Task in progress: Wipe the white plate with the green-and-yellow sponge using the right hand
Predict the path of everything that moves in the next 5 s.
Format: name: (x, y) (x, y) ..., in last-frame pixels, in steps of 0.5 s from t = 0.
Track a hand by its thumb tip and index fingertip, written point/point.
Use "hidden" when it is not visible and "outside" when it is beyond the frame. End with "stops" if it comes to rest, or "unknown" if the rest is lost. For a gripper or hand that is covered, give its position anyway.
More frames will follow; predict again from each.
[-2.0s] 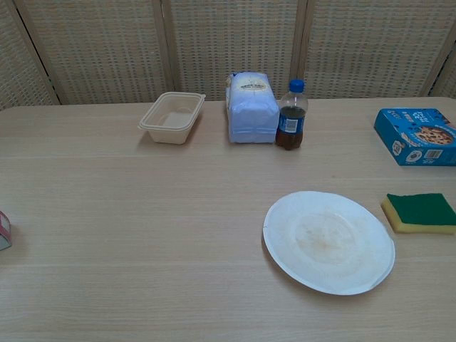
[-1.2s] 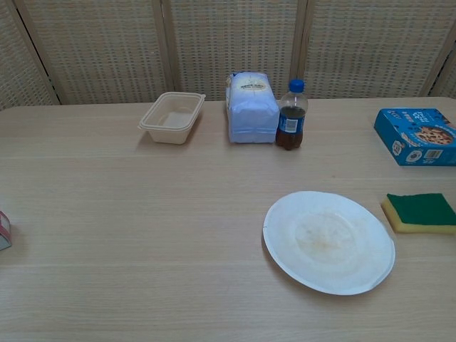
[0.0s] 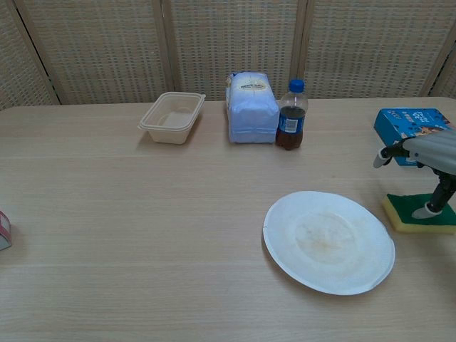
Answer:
green-and-yellow sponge: (420, 213) (420, 213) (421, 212) (420, 205) (394, 191) (333, 185) (298, 230) (311, 244) (322, 246) (325, 245) (311, 217)
white plate: (328, 242) (328, 242) (328, 242) (328, 242) (328, 242) (328, 242) (328, 242) (328, 242) (341, 242) (346, 240) (342, 241)
right robot hand: (413, 215)/(375, 166) (409, 227)/(373, 181) (409, 234)/(377, 195) (403, 221)/(383, 193) (372, 202)/(362, 181) (316, 190)/(306, 165) (279, 243)/(267, 219) (292, 257)/(279, 234) (300, 260)/(288, 239) (300, 257)/(292, 238) (287, 220)/(282, 201)

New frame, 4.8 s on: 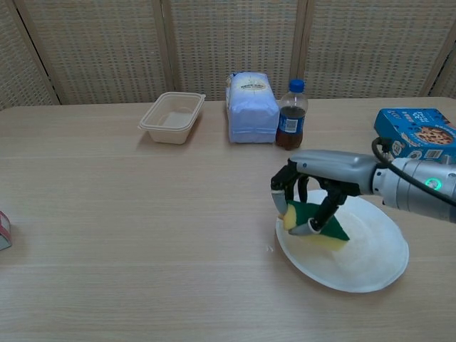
green-and-yellow sponge: (314, 224) (307, 206) (318, 225) (327, 240) (323, 232) (318, 213) (332, 234) (335, 221) (340, 156) (363, 145) (349, 169)
white plate: (342, 241) (342, 241) (349, 242) (354, 242) (354, 240) (353, 241) (363, 241) (366, 240) (361, 241) stops
right robot hand: (290, 232)/(283, 213) (281, 201)/(281, 183) (291, 223)/(289, 206) (298, 239)/(295, 223) (294, 230)/(294, 213) (289, 209)/(290, 192) (301, 233)/(301, 217) (304, 220)/(304, 204) (309, 155)/(310, 142) (339, 153)/(329, 140) (341, 155)/(317, 125)

